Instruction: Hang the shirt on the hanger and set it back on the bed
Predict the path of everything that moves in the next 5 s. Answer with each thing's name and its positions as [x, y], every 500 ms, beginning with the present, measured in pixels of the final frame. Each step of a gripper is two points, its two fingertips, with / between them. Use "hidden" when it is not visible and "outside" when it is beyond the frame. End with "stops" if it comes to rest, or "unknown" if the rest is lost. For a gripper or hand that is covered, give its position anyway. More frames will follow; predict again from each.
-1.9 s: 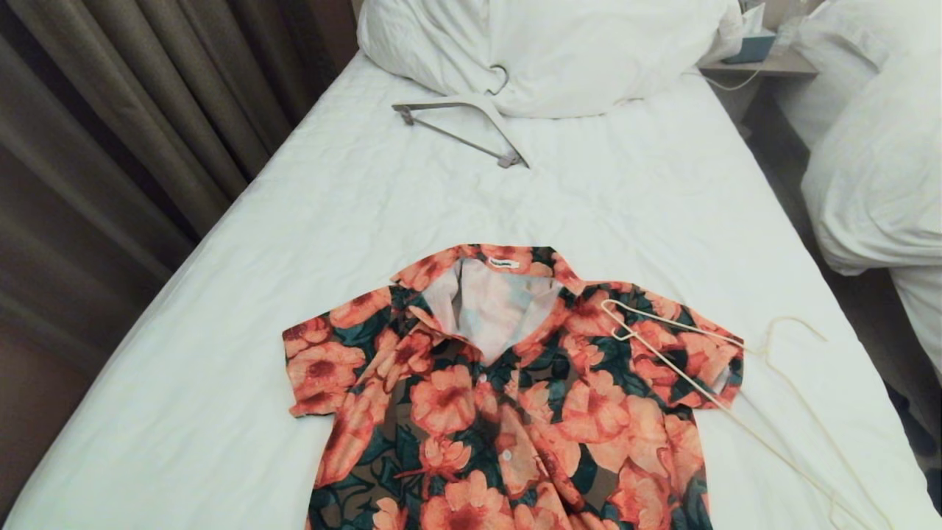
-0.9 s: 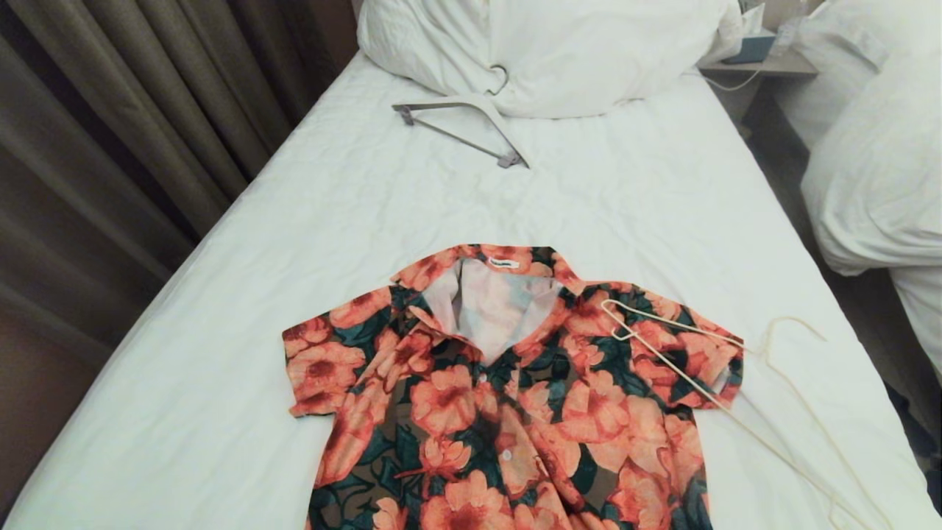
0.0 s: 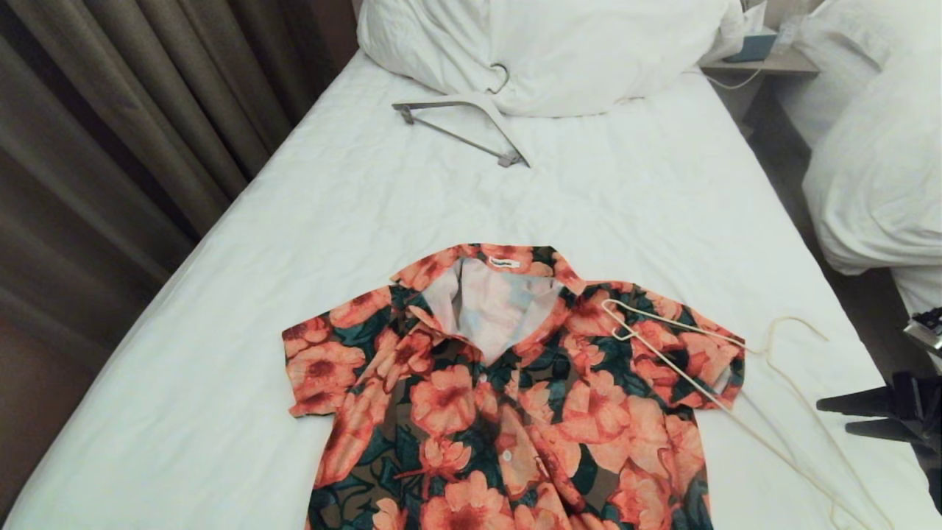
cream wire hanger: [765, 400] [765, 400] [762, 400] [760, 394] [763, 386] [782, 369] [719, 329] [689, 310] [686, 298] [685, 288] [684, 283]
robot's left gripper: outside outside outside outside outside outside outside outside outside [197, 479]/[199, 479] [352, 332]/[353, 331]
robot's right gripper: [821, 410]/[850, 430] [800, 404]/[807, 420] [770, 405]/[766, 414] [752, 408]/[746, 410] [763, 400]/[762, 400] [778, 381]/[777, 380] [729, 365]/[729, 362] [697, 351]/[696, 348] [691, 339]/[690, 335] [692, 326]/[691, 323] [691, 321]/[690, 318]

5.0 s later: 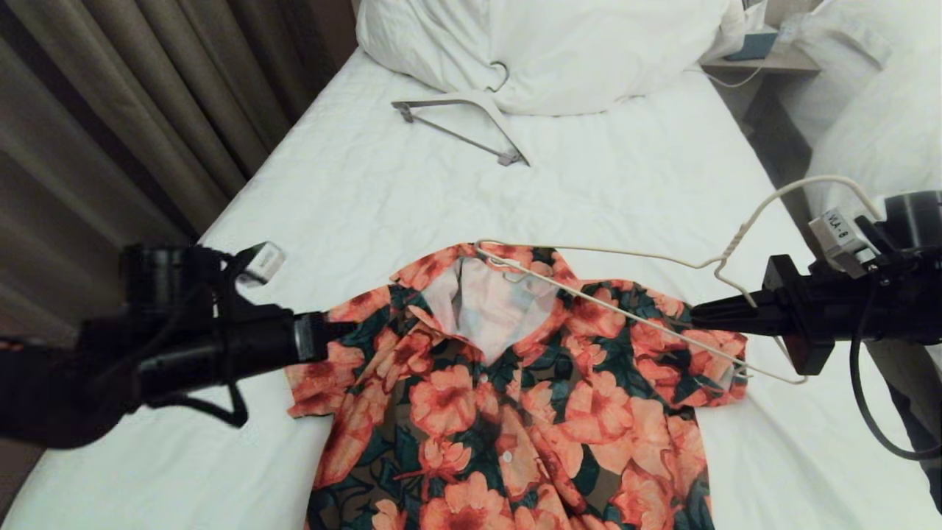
orange floral shirt: [509, 397] [509, 397] [509, 397] [510, 397] [511, 396] [512, 396] [516, 395] [524, 394] [532, 393] stops
cream wire hanger: [684, 283] [685, 283] [686, 284] [688, 283] [691, 282] [693, 282] [693, 288] [671, 299] [645, 310] [620, 321] [605, 322]
robot's left gripper: [352, 332]/[353, 331] [381, 306]/[404, 300] [388, 315]/[430, 301] [404, 320]/[452, 303] [408, 324]/[458, 307] [427, 320]/[439, 315] [424, 300]/[425, 300] [423, 287]/[424, 286] [448, 267]/[449, 266] [477, 265]/[479, 265] [499, 268]/[501, 268]
robot's right gripper: [691, 321]/[690, 318] [691, 321]/[690, 318] [692, 322]/[692, 319] [694, 321]/[694, 318] [696, 319]/[695, 316] [697, 319]/[697, 315] [701, 324]/[700, 321] [696, 342]/[696, 339] [665, 352]/[664, 349] [635, 358]/[634, 355] [622, 369]/[621, 366]

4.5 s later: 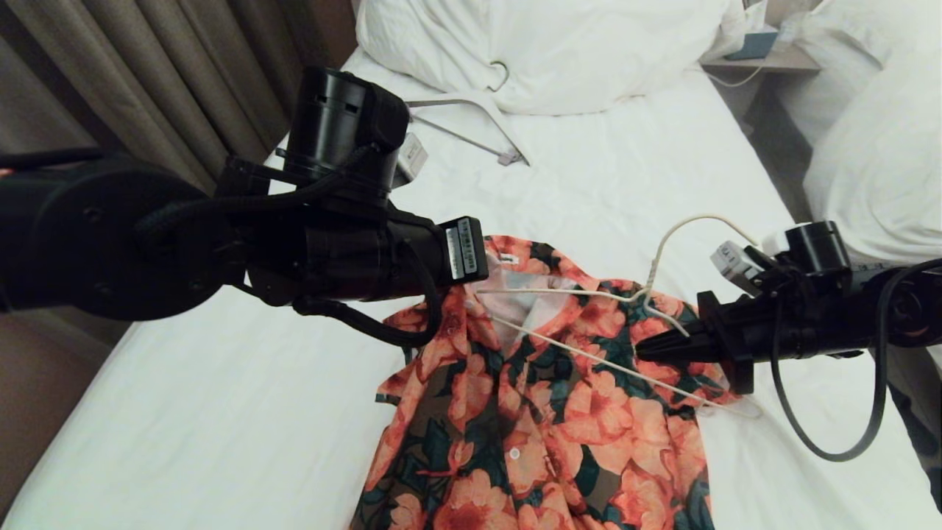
orange floral shirt: [540, 392] [538, 392] [535, 393] [533, 393] [534, 395] [533, 397] [525, 397] [513, 397] [497, 395] [475, 390] [453, 384]
cream wire hanger: [621, 321] [606, 322] [591, 323] [577, 324] [571, 322] [562, 319] [551, 312] [540, 305] [532, 300] [522, 296] [511, 291]
robot's left gripper: [475, 266]/[477, 265] [498, 267]/[499, 267] [543, 286]/[545, 286] [567, 310]/[568, 310] [591, 313]/[593, 313] [583, 342]/[662, 359] [566, 427]/[688, 491] [508, 377]/[645, 455] [386, 265]/[517, 310] [247, 264]/[308, 281] [185, 260]/[186, 260]
robot's right gripper: [638, 357]/[637, 354] [623, 368]/[622, 365] [596, 376]/[595, 373] [593, 368]/[592, 364] [583, 367]/[582, 363] [578, 361]/[577, 357] [573, 349]/[572, 345] [569, 346]/[567, 342] [561, 348]/[560, 345] [557, 347]/[555, 343] [552, 353]/[551, 349]

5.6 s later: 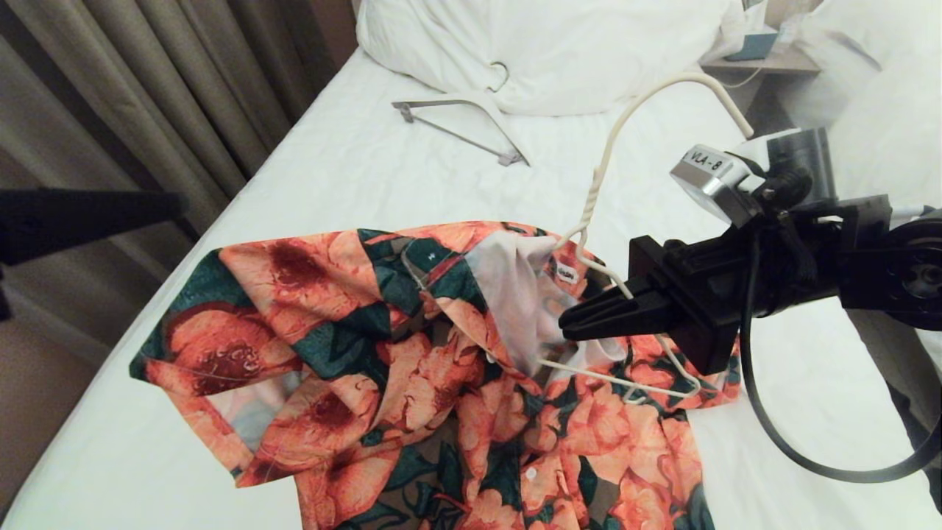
orange floral shirt: [445, 377] [457, 380] [471, 381] [467, 379] [464, 377] [462, 377] [460, 377] stops
cream wire hanger: [512, 271] [505, 285] [503, 292] [503, 290] [507, 290] [516, 293] [525, 296] [525, 273] [516, 221] [499, 184] [494, 180]
robot's left gripper: [174, 208]/[178, 208] [224, 197]/[278, 245] [318, 218]/[379, 313] [372, 222]/[434, 305] [397, 251]/[447, 320] [420, 278]/[429, 290] [419, 274]/[428, 286] [426, 250]/[435, 260] [428, 229]/[439, 237] [435, 237]/[439, 240] [435, 237]/[439, 240]
robot's right gripper: [557, 333]/[555, 329] [548, 342]/[547, 338] [546, 350]/[544, 346] [549, 354]/[547, 350] [551, 351]/[550, 347] [552, 346]/[550, 342] [558, 352]/[556, 347] [620, 389]/[594, 330] [754, 306]/[715, 271] [836, 197]/[795, 204] [796, 203]/[797, 208]

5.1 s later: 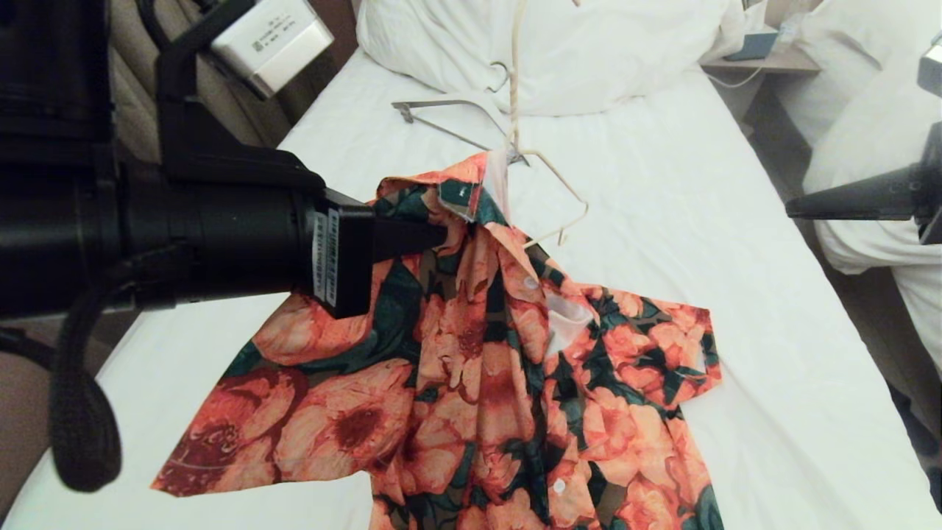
orange floral shirt: [459, 370] [440, 346] [439, 342] [442, 342] [443, 342] [443, 342] [450, 345] [484, 364] [513, 379] [534, 384] [545, 361]
cream wire hanger: [495, 180] [497, 138] [500, 126] [505, 125] [505, 125] [505, 123] [517, 131] [554, 176] [586, 214] [600, 231] [594, 203]
robot's left gripper: [435, 235]/[440, 237] [445, 198]/[450, 198] [446, 184]/[450, 183] [456, 195]/[461, 195] [458, 197]/[463, 197] [453, 193]/[458, 192] [469, 206]/[474, 206] [514, 261]/[520, 263] [536, 288]/[542, 289] [547, 304]/[554, 306] [545, 294]/[552, 296]
robot's right gripper: [786, 212]/[787, 213] [742, 251]/[743, 251] [677, 290]/[681, 292] [598, 285]/[628, 288] [561, 303]/[600, 292] [573, 304]/[577, 303] [601, 275]/[602, 276] [642, 252]/[642, 252] [662, 237]/[663, 238] [675, 225]/[675, 225] [672, 192]/[673, 192]

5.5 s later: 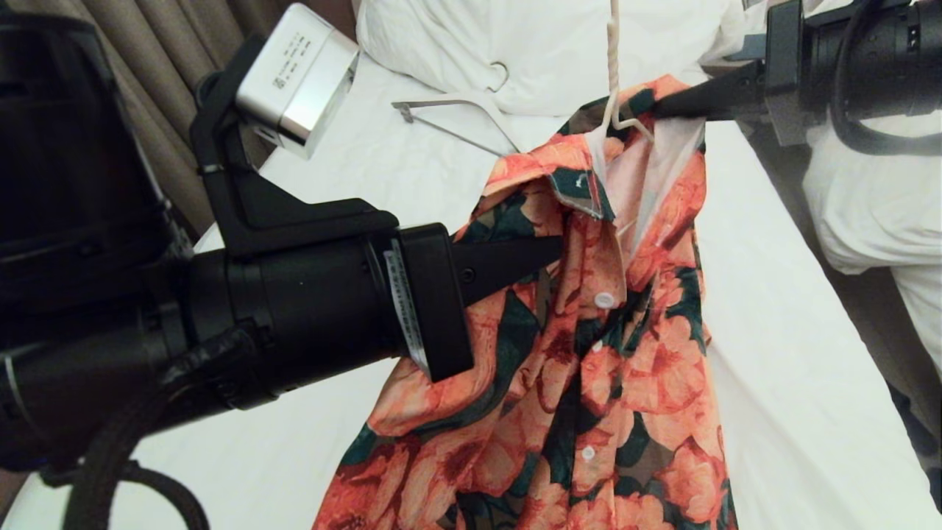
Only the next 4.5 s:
orange floral shirt: [556, 339] [556, 300] [554, 303] [542, 303] [542, 303] [555, 273] [567, 292] [571, 300] [574, 305] [575, 306]
cream wire hanger: [589, 177] [586, 121] [582, 123] [586, 118] [588, 115] [600, 66] [611, 101] [616, 109] stops
robot's left gripper: [553, 250]/[559, 251] [557, 204]/[563, 203] [555, 194]/[562, 193] [551, 172]/[557, 171] [551, 173]/[556, 171] [550, 130]/[556, 127] [571, 165]/[577, 163] [578, 170]/[584, 168] stops
robot's right gripper: [655, 114]/[656, 115] [655, 62]/[656, 63] [625, 120]/[625, 121] [623, 144]/[629, 152] [663, 113]/[683, 152] [719, 114]/[752, 150] [842, 1]/[847, 43] outside outside outside

